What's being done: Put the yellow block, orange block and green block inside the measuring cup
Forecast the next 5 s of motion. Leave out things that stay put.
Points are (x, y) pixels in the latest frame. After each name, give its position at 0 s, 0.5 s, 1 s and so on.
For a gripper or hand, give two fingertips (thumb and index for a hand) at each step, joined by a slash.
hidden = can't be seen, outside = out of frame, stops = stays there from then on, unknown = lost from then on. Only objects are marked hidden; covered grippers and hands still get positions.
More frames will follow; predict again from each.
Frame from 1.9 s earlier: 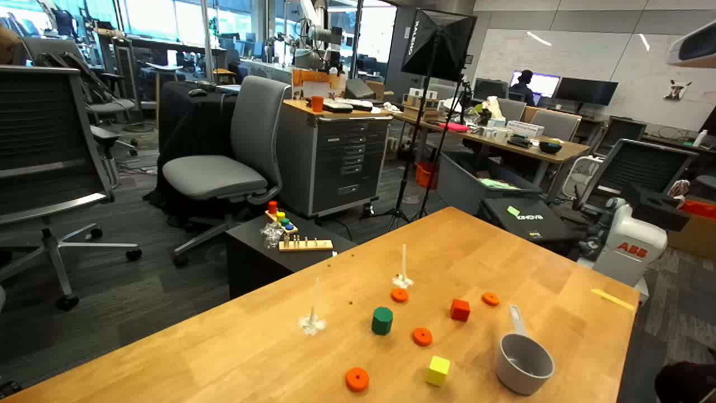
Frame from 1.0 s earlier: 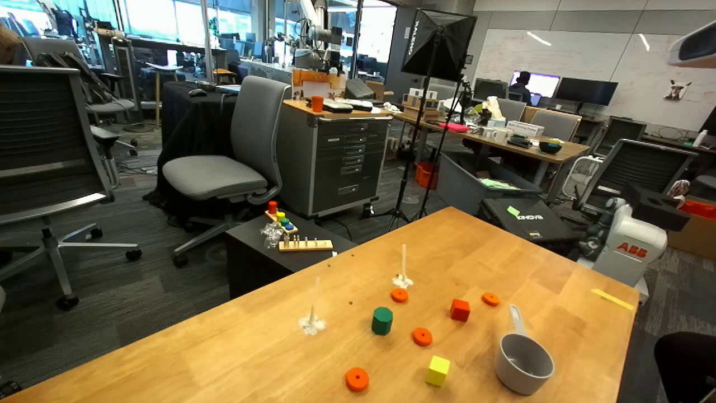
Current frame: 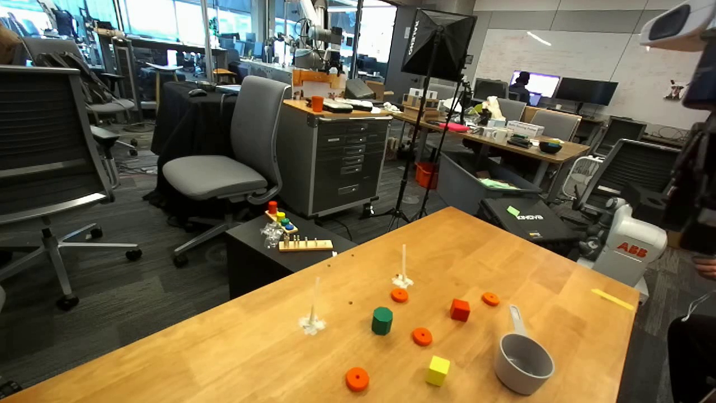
yellow block: (437, 371) (437, 371) (437, 371) (437, 371) (437, 371) (437, 371) (437, 371) (437, 371) (438, 371) (443, 376) (456, 369)
operator's hand: (694, 260)/(697, 269) (662, 269)/(637, 272) (661, 312)/(640, 312) (656, 333)/(634, 336) (678, 313)/(658, 317) (707, 284)/(689, 288) (712, 285)/(692, 291) (709, 290)/(684, 296) (706, 292)/(680, 298) (714, 294)/(698, 301) outside
gripper: (674, 223)/(695, 248) (554, 199)/(537, 215) (498, 257)/(474, 283) (478, 299)/(459, 338) (470, 329)/(459, 377) (451, 327)/(436, 373) (451, 329)/(435, 375) (449, 347)/(436, 394) (435, 359)/(428, 389) (440, 371)/(436, 386) (447, 363)/(443, 378)

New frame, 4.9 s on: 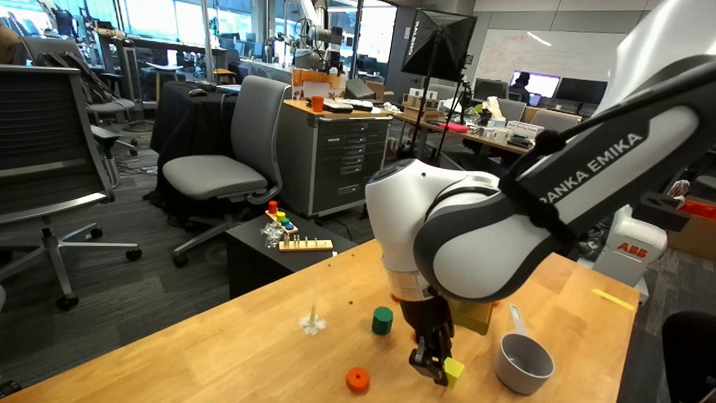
yellow block: (450, 373) (499, 348) (540, 324) (565, 307) (553, 322) (540, 339) (523, 358) (517, 348) (520, 348) (521, 355) (522, 361)
gripper: (447, 367)/(442, 382) (474, 333)/(470, 348) (547, 319)/(544, 332) (559, 302)/(555, 313) (549, 303)/(545, 315) (532, 338)/(528, 351) (513, 350)/(508, 364) (506, 336)/(501, 349) (513, 341)/(508, 354) (529, 336)/(517, 365) (512, 312)/(495, 347)

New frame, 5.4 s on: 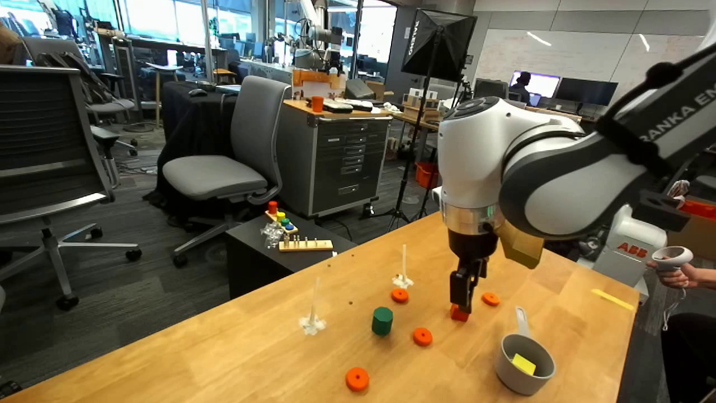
orange block: (460, 310) (460, 310) (460, 310) (460, 310) (460, 310) (460, 310) (460, 310) (460, 310) (458, 312) (458, 312) (476, 313)
operator's hand: (677, 262)/(649, 265) (672, 271)/(644, 273) (686, 279)/(658, 280) (707, 278)/(684, 279) (714, 276)/(698, 279) (713, 276)/(692, 278) (708, 282)/(684, 283) (706, 286)/(682, 287) outside outside outside
gripper: (480, 277)/(466, 310) (458, 268)/(454, 298) (445, 282)/(442, 313) (440, 290)/(438, 323) (458, 295)/(457, 327) (471, 297)/(470, 320) (467, 290)/(466, 321) (467, 300)/(467, 319) (463, 307)/(464, 318) (462, 315)/(464, 326) (476, 301)/(477, 314)

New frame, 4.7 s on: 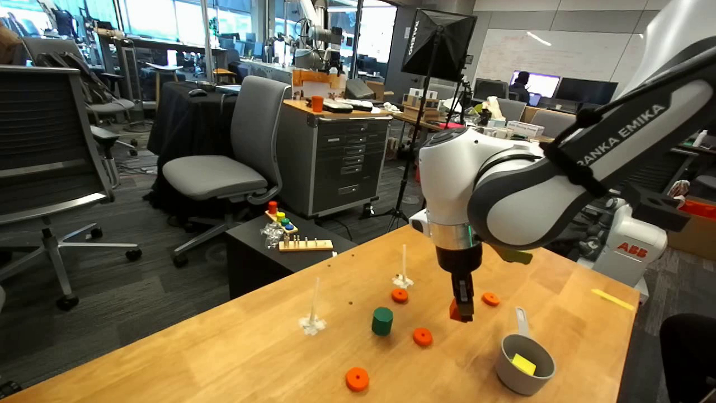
orange block: (460, 310) (491, 317) (530, 347) (543, 350) (534, 358) (528, 356) stops
operator's hand: outside outside outside outside outside (697, 265)/(672, 267) (643, 265)/(620, 267) (609, 266)/(594, 269) (610, 275)/(598, 276) (615, 276)/(603, 278) (621, 277)/(612, 283)
gripper: (465, 307)/(466, 319) (495, 313)/(498, 327) (536, 344)/(540, 361) (549, 344)/(553, 361) (550, 330)/(556, 362) (519, 308)/(522, 349) (444, 281)/(437, 317) (406, 285)/(394, 320) (391, 290)/(377, 324) (382, 302)/(369, 338) (385, 307)/(372, 342)

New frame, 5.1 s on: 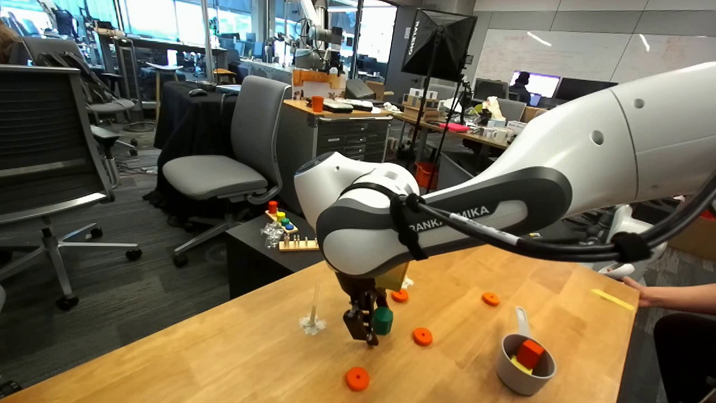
green block: (381, 321) (383, 324) (378, 314) (382, 301) (408, 315) (446, 331) (503, 342) (566, 349) (585, 349) (556, 334) (539, 353)
operator's hand: (623, 278)/(614, 284) (635, 277)/(629, 284) (696, 262)/(677, 264) outside outside outside outside outside outside outside outside
gripper: (385, 312)/(375, 342) (386, 322)/(380, 337) (384, 315)/(378, 331) (386, 297)/(380, 312) (412, 310)/(407, 327) (448, 326)/(445, 345) (501, 336)/(502, 357) (569, 343)/(574, 366) (577, 341)/(580, 363) (550, 327)/(550, 346) (549, 319)/(549, 351)

